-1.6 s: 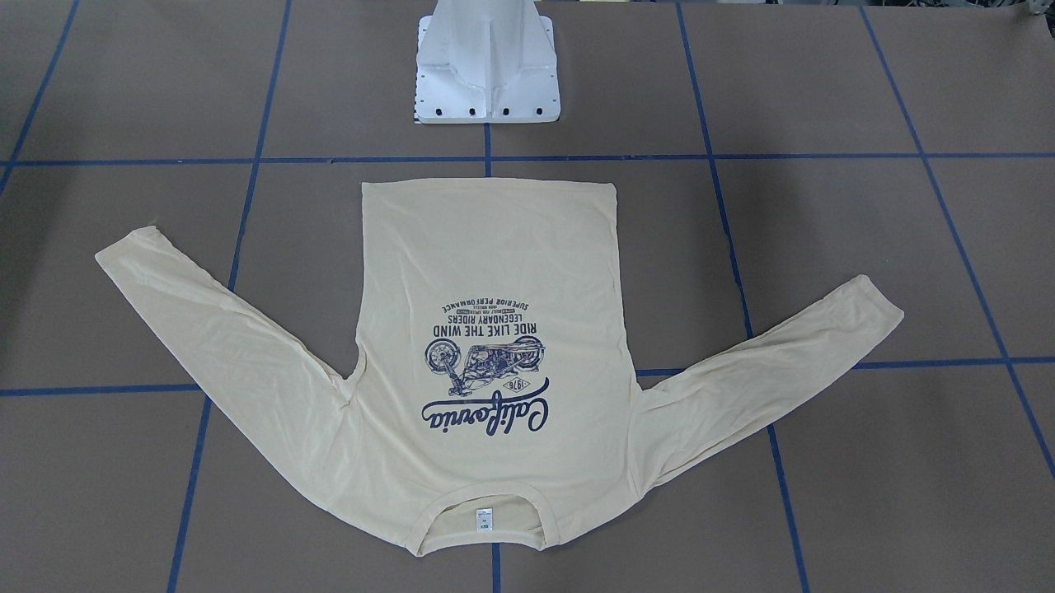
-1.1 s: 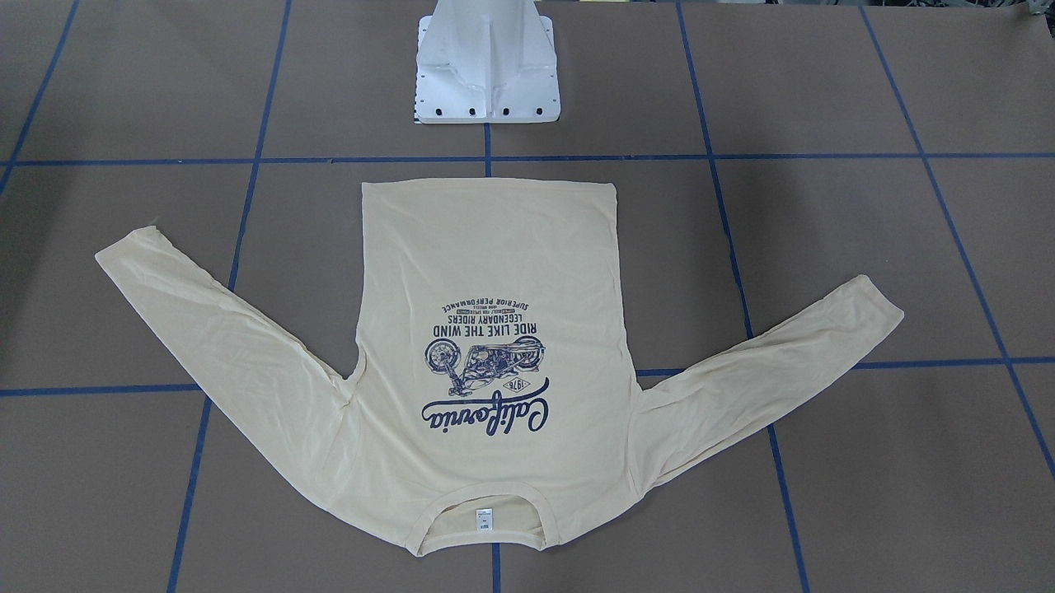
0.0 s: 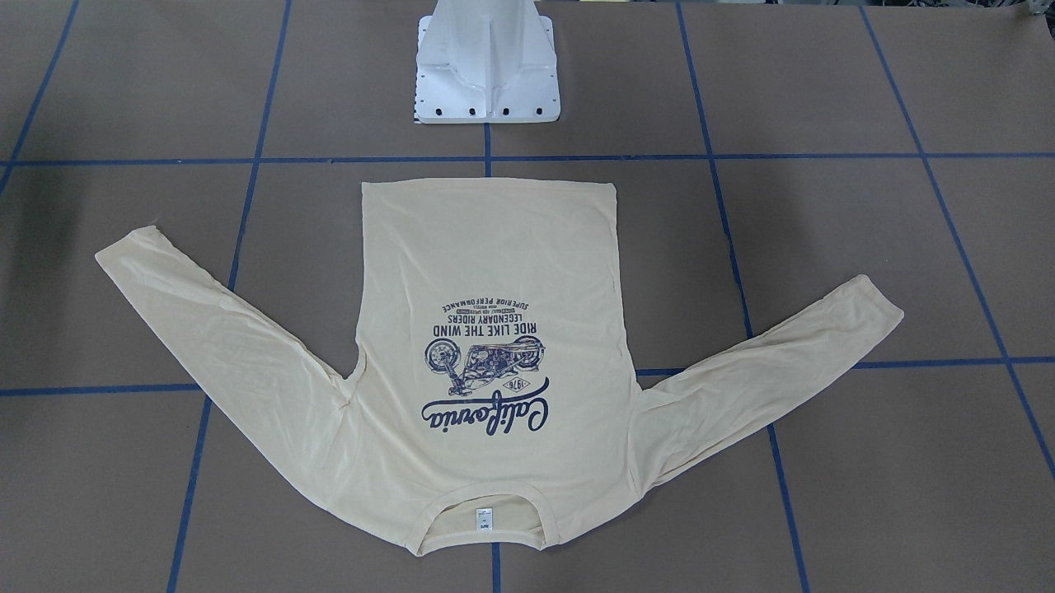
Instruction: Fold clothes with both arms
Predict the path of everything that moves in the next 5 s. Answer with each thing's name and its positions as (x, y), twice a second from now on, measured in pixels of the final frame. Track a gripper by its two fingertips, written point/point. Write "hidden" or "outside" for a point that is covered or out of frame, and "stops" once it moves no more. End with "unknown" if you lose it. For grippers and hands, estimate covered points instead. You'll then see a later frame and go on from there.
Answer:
robot's right gripper: outside (12, 287)/outside (87, 267)/(29, 282) (134, 256)/(79, 269) (143, 253)/(87, 265) (137, 251)/(94, 260) (138, 248)/(115, 254) (131, 246)/(130, 246) (136, 248)/(135, 248) (200, 268)/(199, 268) (336, 303)/(335, 303)

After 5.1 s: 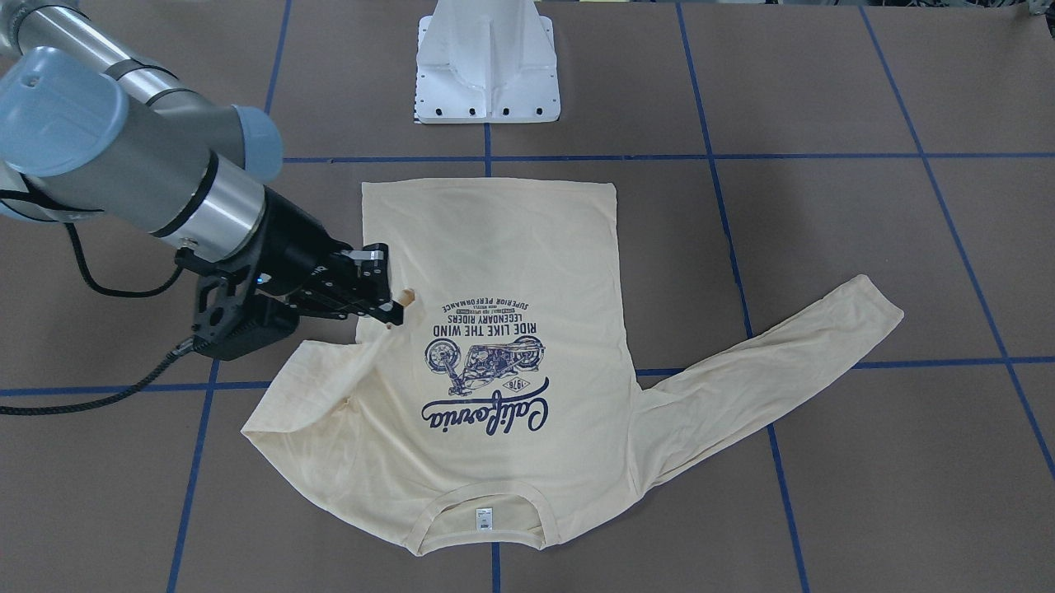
robot's left gripper: outside outside outside outside outside outside (1053, 293)/(991, 291) (964, 291)/(911, 297) (934, 301)/(885, 311) (909, 299)/(860, 308) (896, 294)/(849, 302)
robot's right gripper: (388, 317)/(388, 317) (547, 349)/(546, 349) (579, 361)/(578, 361) (598, 370)/(598, 370) (638, 379)/(611, 383) (639, 379)/(568, 386) (530, 359)/(460, 362) (377, 313)/(304, 319) (312, 274)/(238, 283) stops

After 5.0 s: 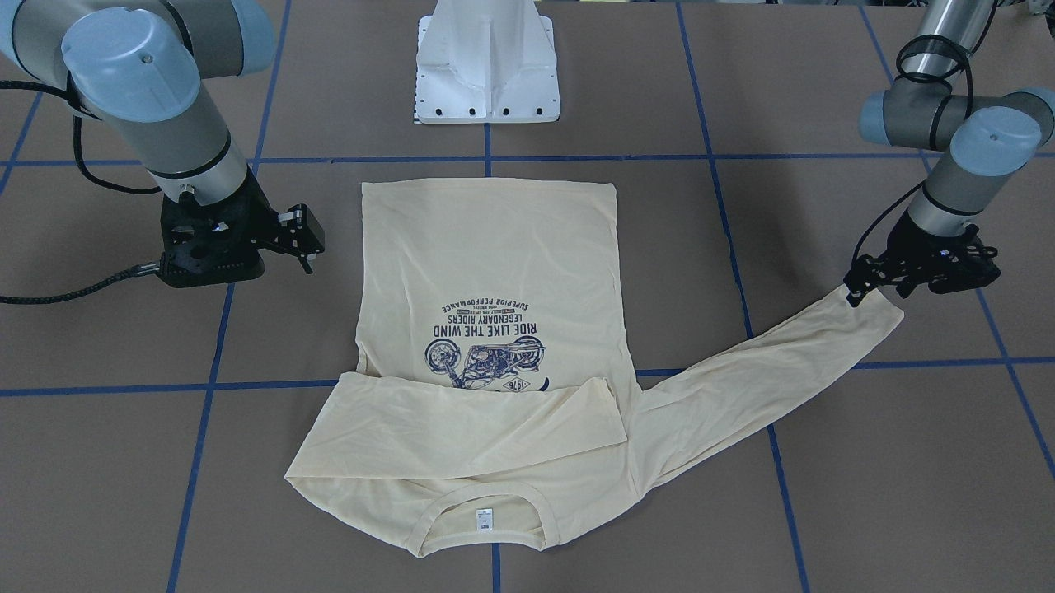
cream long-sleeved printed shirt: (518, 376) (518, 376) (518, 376) (518, 376) (516, 376) (510, 376) (504, 377) (494, 376) (485, 376) stops
robot's left gripper: (896, 294)/(849, 302) (887, 296)/(851, 301) (874, 299)/(858, 302) (857, 294)/(856, 294) (823, 281)/(822, 281) (754, 309)/(753, 309) (662, 295)/(661, 295) (510, 287)/(509, 288) (465, 302)/(464, 302) (436, 312)/(435, 312) (407, 305)/(406, 305)
robot's right gripper: (308, 269)/(235, 278) (310, 266)/(237, 275) (308, 265)/(235, 274) (296, 268)/(224, 276) (236, 250)/(163, 259) (165, 230)/(91, 241) (150, 230)/(76, 240) (146, 235)/(72, 244) (146, 238)/(72, 246) (146, 243)/(73, 251) (147, 246)/(73, 254)

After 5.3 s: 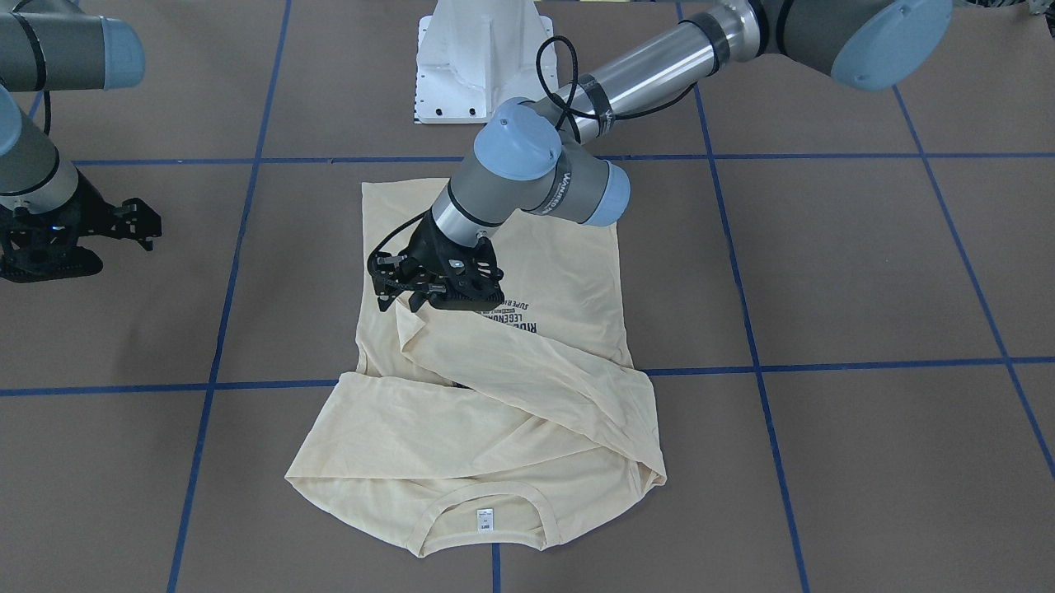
robot's left gripper: (406, 309)/(388, 308) (425, 309)/(367, 301) (477, 298)/(421, 295) (565, 250)/(509, 250) (614, 228)/(558, 229) stops
robot's right gripper: (147, 247)/(74, 254) (173, 243)/(102, 255) (252, 241)/(188, 255) (328, 221)/(270, 234) (388, 194)/(334, 201) (402, 185)/(351, 192) (398, 192)/(349, 197) (392, 195)/(349, 199) (388, 196)/(355, 199) (373, 197)/(373, 197) (372, 198)/(372, 198)

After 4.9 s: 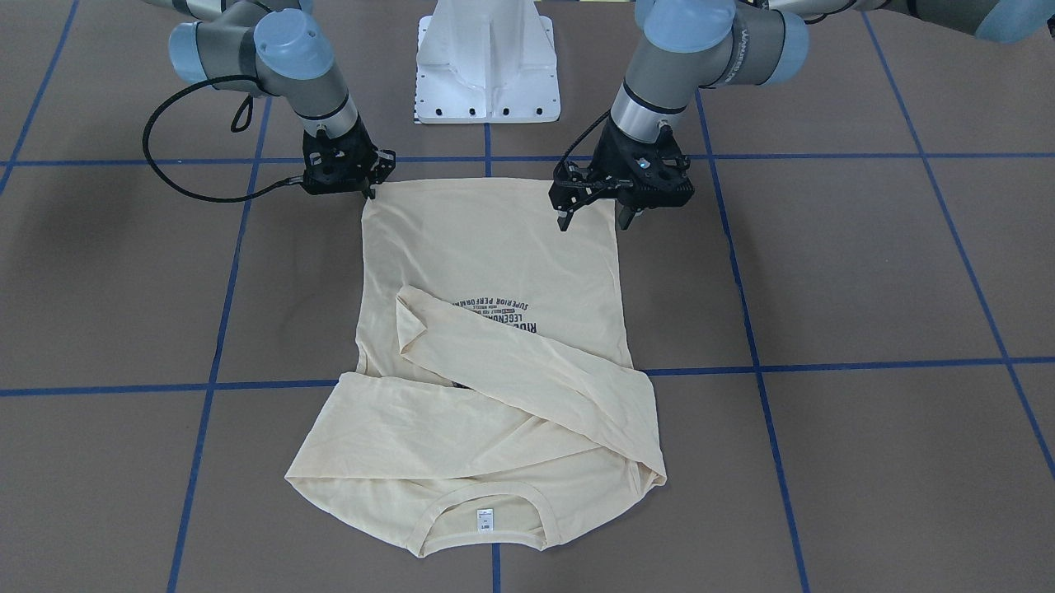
cream long-sleeved printed shirt: (485, 376) (485, 376) (485, 376) (485, 376) (485, 375) (484, 373) (483, 370) (477, 348) (466, 305) (462, 301) (463, 321)
robot's left gripper: (618, 228)/(563, 228) (628, 225)/(574, 228) (631, 205)/(580, 211) (623, 191)/(579, 196) (610, 192)/(585, 195) (595, 191)/(593, 191) (598, 182)/(597, 183) (589, 160)/(588, 160) (575, 118)/(574, 118) (580, 99)/(579, 99) (603, 161)/(602, 161)
robot's right gripper: (372, 198)/(371, 198) (377, 193)/(376, 193) (382, 187)/(381, 187) (382, 187)/(381, 187) (383, 188)/(382, 188) (381, 190)/(380, 190) (374, 187)/(374, 187) (356, 165)/(356, 165) (338, 117)/(337, 117) (325, 125)/(325, 125) (321, 202)/(320, 202)

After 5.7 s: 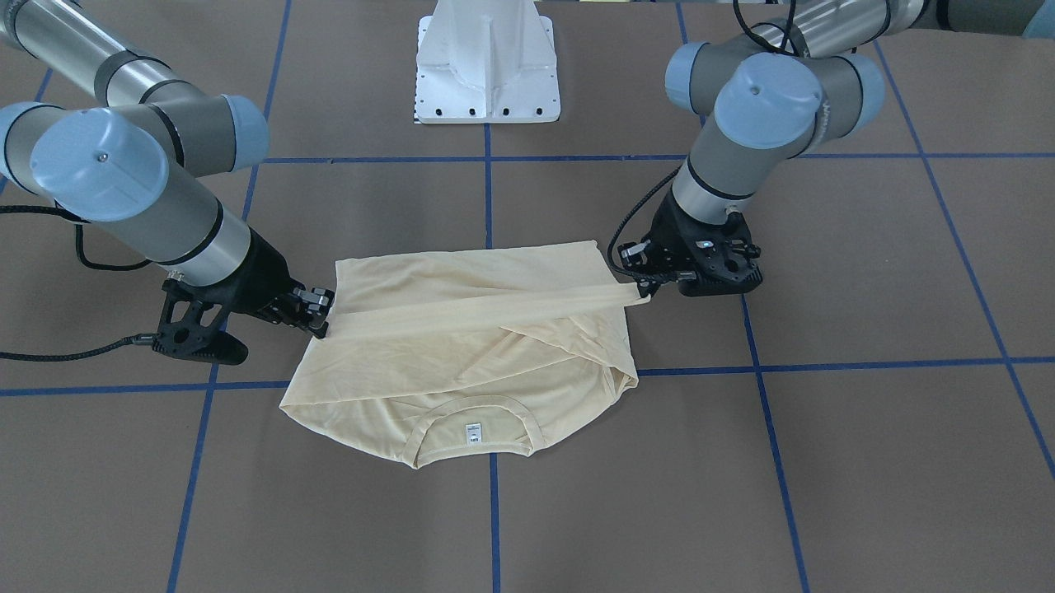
robot's left gripper: (642, 291)/(641, 291) (643, 354)/(642, 354) (632, 363)/(631, 363) (612, 352)/(611, 352) (613, 352)/(612, 352) (618, 360)/(617, 360) (625, 370)/(624, 370) (616, 372)/(615, 372) (621, 374)/(608, 375) (667, 376)/(615, 383) (668, 363)/(611, 367)
robot's right gripper: (323, 330)/(323, 330) (312, 376)/(312, 376) (324, 402)/(323, 402) (333, 408)/(332, 408) (330, 409)/(330, 409) (314, 420)/(314, 420) (314, 421)/(314, 421) (318, 421)/(318, 421) (327, 424)/(312, 422) (335, 407)/(279, 402) (327, 335)/(271, 333)

